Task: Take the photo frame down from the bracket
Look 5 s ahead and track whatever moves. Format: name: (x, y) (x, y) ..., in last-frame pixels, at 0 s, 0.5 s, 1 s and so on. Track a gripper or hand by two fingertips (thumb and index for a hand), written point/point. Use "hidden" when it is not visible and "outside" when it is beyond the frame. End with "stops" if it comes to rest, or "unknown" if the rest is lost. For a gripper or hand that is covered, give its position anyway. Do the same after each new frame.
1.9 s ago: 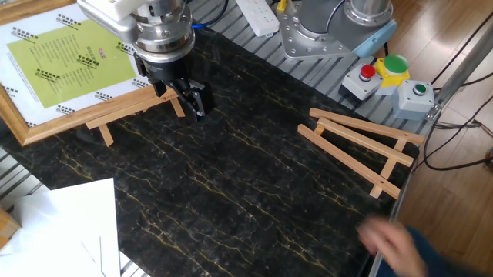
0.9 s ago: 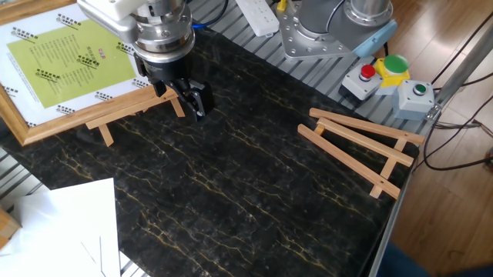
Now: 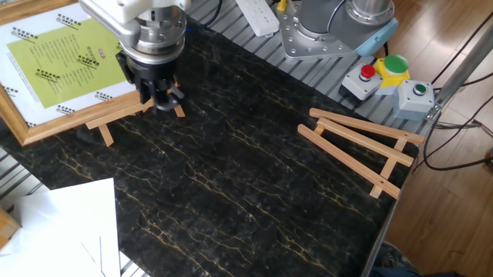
gripper: (159, 108)/(152, 102) (148, 102)/(148, 101) (151, 87)/(151, 87) (135, 58)/(135, 57) (130, 50)/(129, 50) (129, 52)/(128, 52) (114, 56)/(114, 56) (107, 53)/(107, 53) (109, 21)/(108, 20) (118, 3)/outside outside

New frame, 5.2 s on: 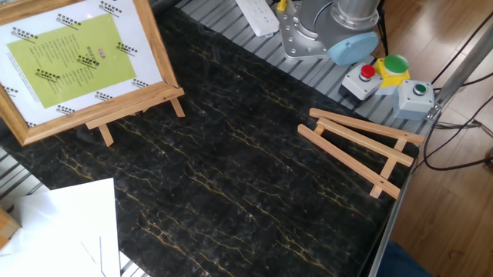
wooden photo frame: (71, 62) (71, 62) (71, 62) (71, 62) (71, 62) (71, 62) (71, 62) (71, 62) (71, 62) (71, 62) (91, 55)
hand on the right: outside (408, 275)/(400, 267) outside outside outside outside outside (414, 275)/(405, 267) (381, 253)/(368, 243) (296, 196)/(276, 181) (259, 137)/(246, 123)

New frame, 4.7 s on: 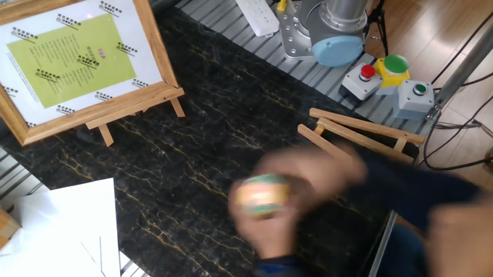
wooden photo frame: (71, 62) (105, 50) (139, 39) (145, 38) (145, 38) (145, 38) (145, 38) (145, 37) (146, 37) (135, 40) (130, 42)
jar with yellow and green lid: (263, 197) (252, 200) (243, 202) (241, 202) (256, 201) (267, 201) (268, 200) (268, 199) (265, 199) stops
hand on the left: (294, 199)/(239, 182) (278, 199)/(230, 185) (266, 199)/(223, 189) (265, 199)/(221, 189) (279, 200)/(235, 185) (290, 201)/(247, 183) (291, 201)/(249, 181) (291, 201)/(249, 181) (288, 201)/(246, 181) stops
hand on the right: (279, 185)/(257, 169) (245, 106)/(238, 91) (224, 39)/(230, 27) (243, 41)/(241, 23) (290, 139)/(283, 128) (320, 213)/(313, 209) (318, 215)/(310, 212) (302, 184)/(295, 172) (262, 113)/(258, 91) (229, 73)/(229, 49) (237, 108)/(230, 90)

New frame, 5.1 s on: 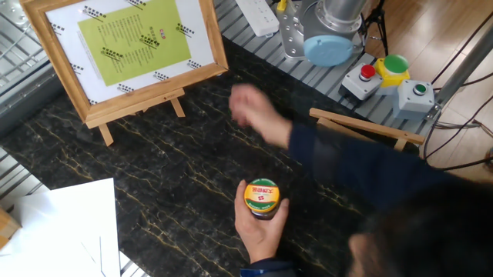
wooden photo frame: (129, 42) (129, 42) (129, 42) (130, 43) (130, 43) (131, 44) (133, 47) (134, 50) (133, 49) (134, 50) (142, 59)
hand on the right: (240, 117)/(232, 102) (280, 185)/(270, 169) (289, 193)/(281, 186) (291, 195)/(283, 190) (291, 195)/(283, 190) (291, 195)/(283, 191) outside outside outside outside outside

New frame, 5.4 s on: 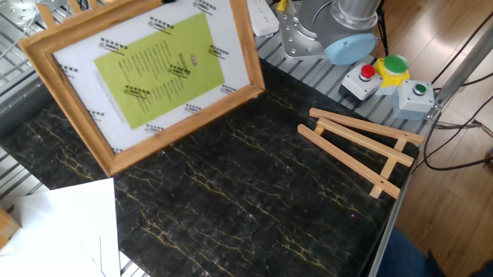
wooden photo frame: (153, 71) (167, 85) (188, 100) (200, 107) (179, 90) (169, 84) (167, 86) (205, 122) (262, 163) (270, 163) (302, 153)
hand on the right: outside outside outside outside outside outside (339, 212)/(330, 205) (343, 200)/(336, 194) (348, 197)/(347, 192) stops
gripper: (170, 1)/(170, 0) (188, 13)/(188, 13) (210, 26)/(210, 26) (223, 36)/(223, 36) (198, 26)/(197, 26) (192, 23)/(191, 22) (189, 24)/(188, 24) (233, 58)/(232, 58) (288, 97)/(287, 97) (294, 99)/(293, 99) (317, 93)/(316, 93)

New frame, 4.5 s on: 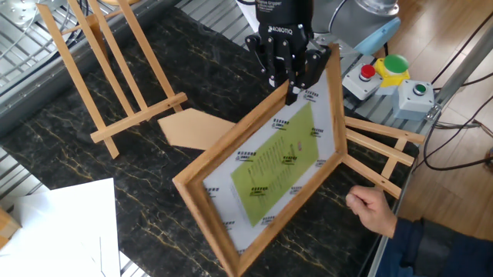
wooden photo frame: (270, 163) (302, 153) (325, 164) (331, 175) (326, 188) (324, 194) (322, 199) (320, 197) (320, 197) (336, 195) (351, 192)
small folded wooden easel: (364, 147) (364, 147) (364, 147) (366, 143) (369, 136) (369, 136) (369, 135) (369, 134) stops
hand on the right: (348, 197)/(349, 192) (349, 197)/(349, 192) (360, 210)/(364, 195) (376, 232)/(380, 212) (395, 259)/(396, 240) outside outside outside outside outside outside
gripper: (292, 100)/(291, 100) (313, 94)/(312, 94) (337, 101)/(336, 101) (333, 119)/(332, 119) (335, 138)/(334, 138) (327, 150)/(327, 150) (319, 151)/(318, 151) (316, 148)/(315, 148) (312, 148)/(312, 148) (332, 148)/(332, 148) (351, 143)/(350, 143)

